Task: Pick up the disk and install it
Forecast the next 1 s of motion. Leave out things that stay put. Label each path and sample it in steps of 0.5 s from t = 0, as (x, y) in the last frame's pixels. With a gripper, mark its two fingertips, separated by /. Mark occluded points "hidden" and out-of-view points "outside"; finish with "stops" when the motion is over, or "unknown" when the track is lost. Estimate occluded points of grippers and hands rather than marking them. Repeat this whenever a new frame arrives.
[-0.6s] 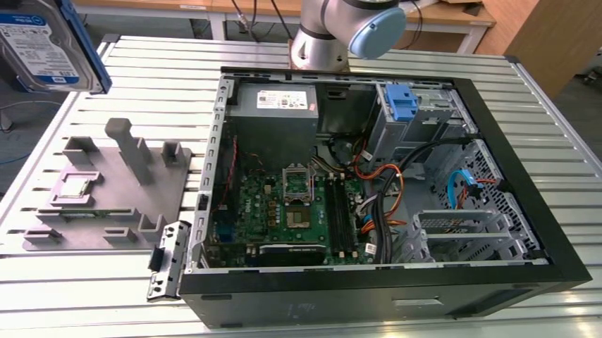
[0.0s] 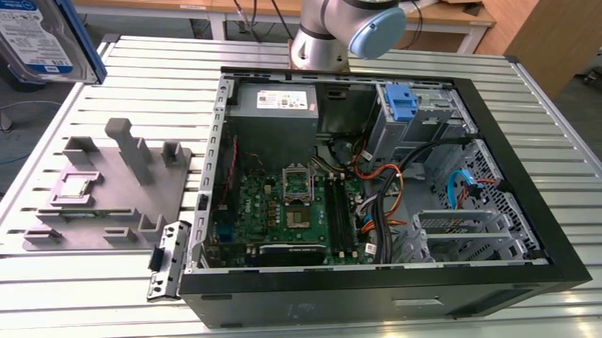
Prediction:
gripper: (9, 4)/outside outside outside

